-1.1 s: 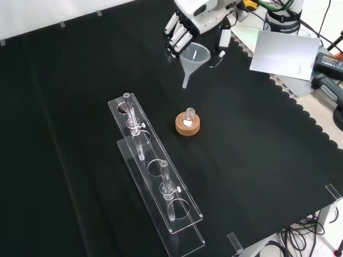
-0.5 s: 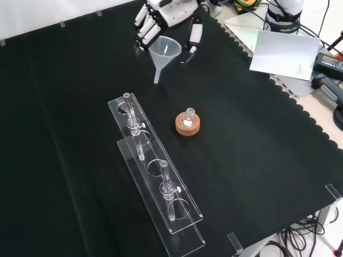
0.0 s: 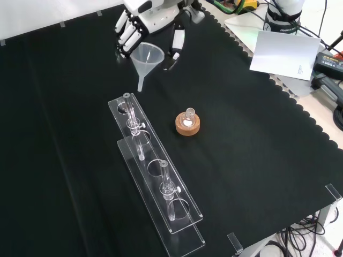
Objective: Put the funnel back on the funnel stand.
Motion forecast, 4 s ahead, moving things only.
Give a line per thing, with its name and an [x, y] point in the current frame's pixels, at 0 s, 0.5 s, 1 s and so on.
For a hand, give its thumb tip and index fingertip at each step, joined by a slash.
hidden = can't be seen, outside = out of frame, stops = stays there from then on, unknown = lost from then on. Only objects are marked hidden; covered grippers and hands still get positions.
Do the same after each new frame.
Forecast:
translucent plastic funnel: [146, 60] [140, 71] [135, 78] [130, 85] [129, 92] [125, 102] [124, 103] stops
white five-fingered robot hand: [166, 70]/[120, 59] [160, 79]/[113, 72] [155, 85]/[108, 81] [150, 91]/[104, 88] [150, 96]/[104, 94] [149, 100]/[99, 99] [160, 84]/[110, 79] [172, 67]/[122, 60] [181, 55]/[131, 44]

